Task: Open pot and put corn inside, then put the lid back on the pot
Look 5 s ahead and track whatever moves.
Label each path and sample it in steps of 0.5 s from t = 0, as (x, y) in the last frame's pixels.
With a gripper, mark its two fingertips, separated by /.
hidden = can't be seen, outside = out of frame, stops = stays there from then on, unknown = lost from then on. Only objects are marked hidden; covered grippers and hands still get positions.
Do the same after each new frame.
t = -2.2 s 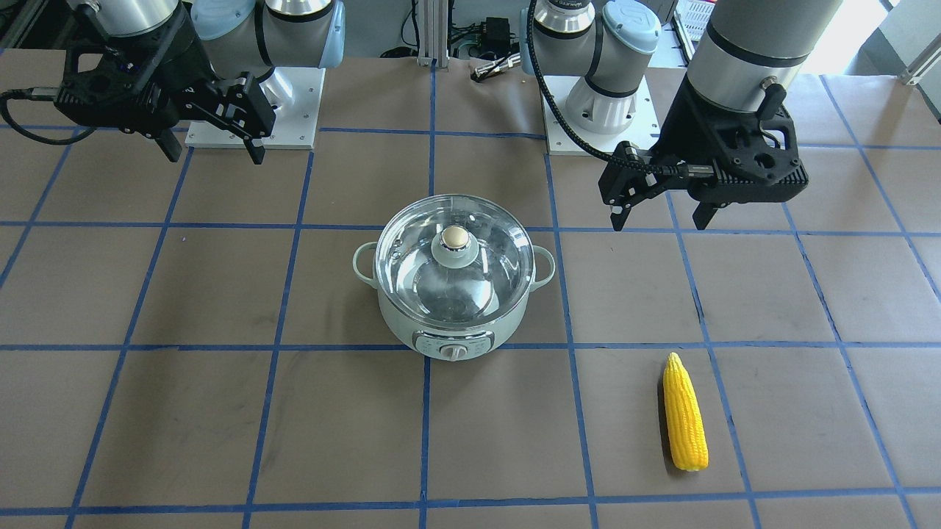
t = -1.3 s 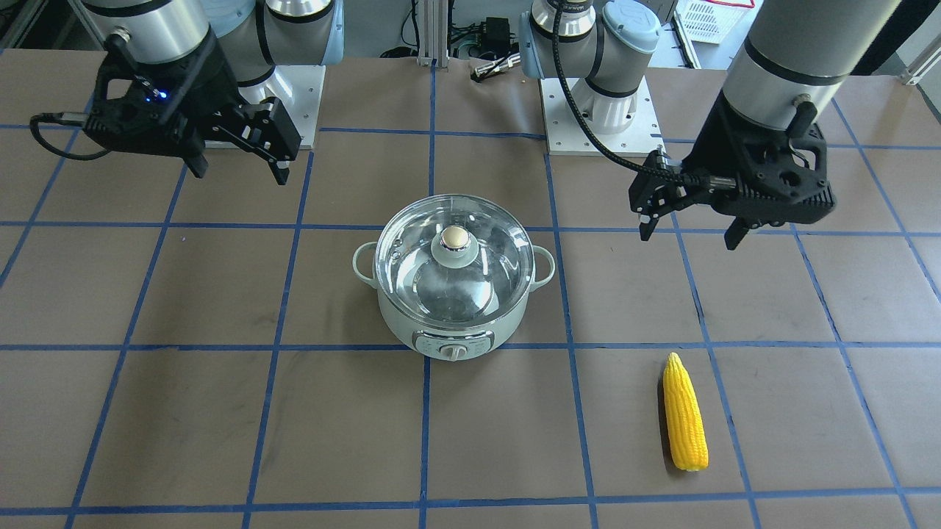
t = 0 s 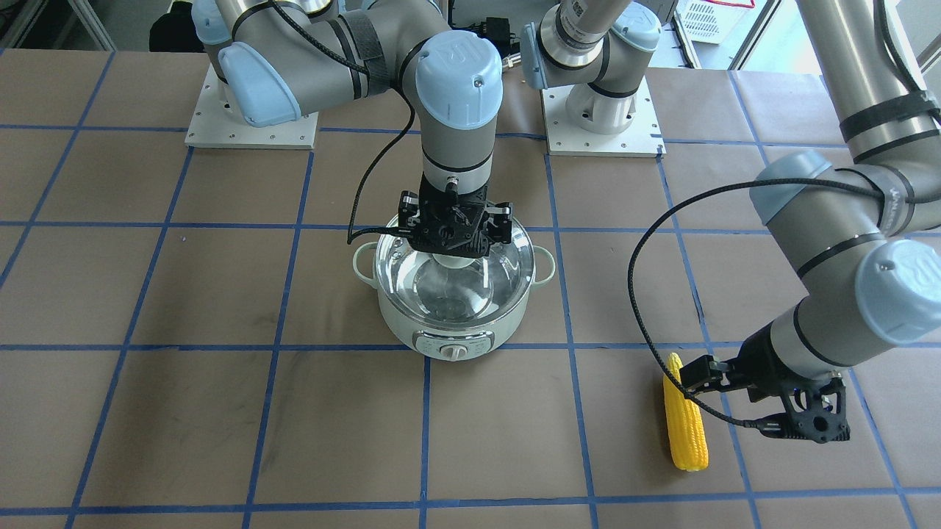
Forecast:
glass pot lid with knob: (454, 257) (454, 257) (454, 257) (437, 246) (371, 214) (277, 177) (240, 164) stops
yellow corn cob: (684, 413) (684, 413) (684, 413) (686, 413) (701, 397) (694, 363) (620, 320) (518, 276) (488, 267) (465, 262) (457, 270)
robot's left gripper: (748, 394)/(688, 391) (725, 409)/(670, 407) (712, 419)/(660, 417) (702, 428)/(665, 426) (709, 419)/(683, 418) (722, 376)/(698, 378) (618, 336)/(594, 338) (512, 279)/(489, 279) (474, 248)/(453, 248) (467, 250)/(447, 250) (465, 260)/(445, 260)
robot's right gripper: (481, 250)/(424, 242) (478, 250)/(426, 242) (468, 250)/(436, 246) (464, 240)/(430, 236) (392, 196)/(355, 193) (282, 154)/(240, 152) (250, 142)/(207, 140) stops

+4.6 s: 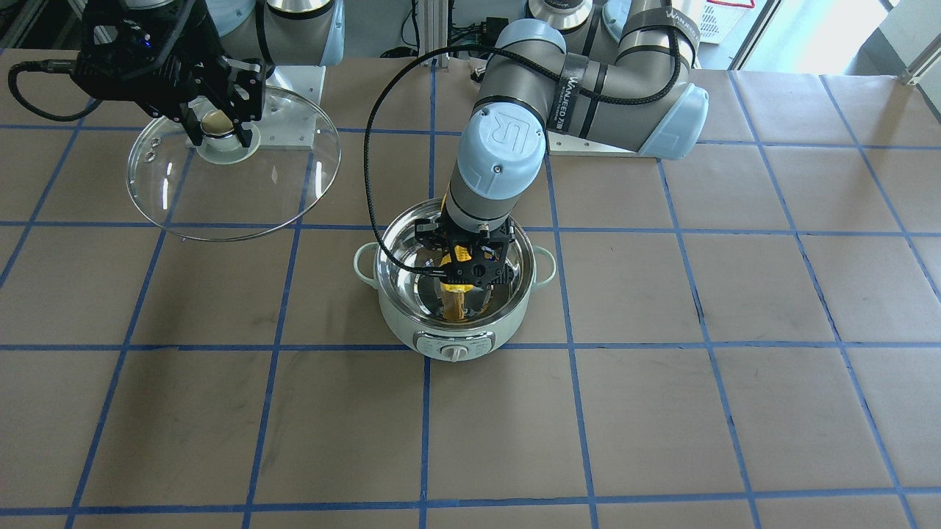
glass pot lid with knob: (234, 162) (234, 162) (234, 162) (234, 162) (254, 169) (289, 181) (324, 194) (371, 214) (420, 236) (459, 253) (458, 255)
yellow corn cob: (459, 260) (456, 275) stops
robot's left gripper: (466, 252)/(446, 252) (464, 262)/(445, 262) (466, 265)/(446, 265) (487, 256)/(431, 255) (527, 230)/(467, 230) (616, 224)/(545, 230) (675, 221)/(599, 227) (705, 217)/(628, 222) (704, 216)/(628, 221) (703, 214)/(627, 219) (696, 212)/(622, 217)
robot's right gripper: (246, 142)/(203, 140) (246, 142)/(203, 140) (246, 142)/(203, 140) (246, 142)/(203, 140) (247, 142)/(204, 140) (259, 148)/(217, 145) (368, 189)/(330, 185) (463, 225)/(429, 220) (476, 233)/(443, 228) (473, 238)/(441, 234) (473, 242)/(441, 238)

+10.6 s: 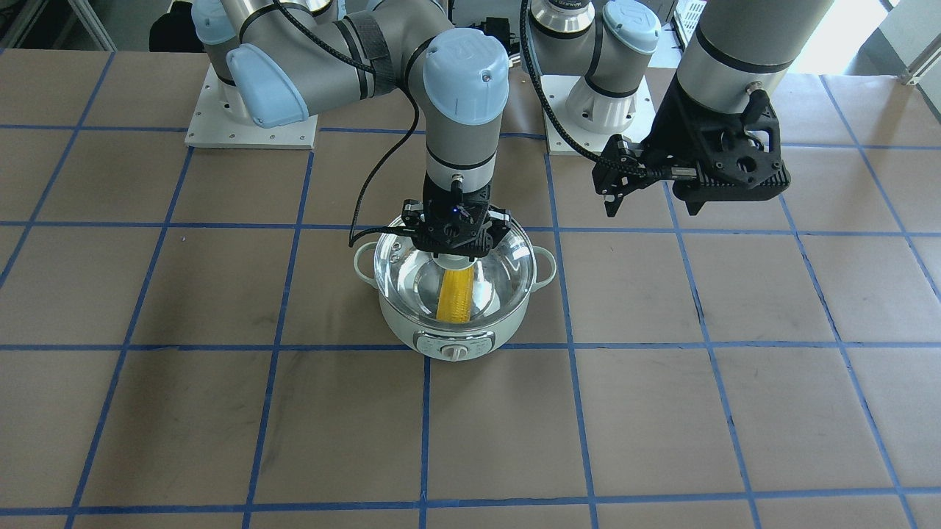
robot's right gripper: (467, 256)/(436, 252) (467, 257)/(436, 253) (466, 257)/(436, 253) (469, 255)/(438, 250) (470, 251)/(440, 245) (467, 251)/(438, 245) (462, 254)/(432, 248) (465, 254)/(430, 247) (456, 235)/(393, 225) (334, 168)/(260, 164) (262, 153)/(184, 149)

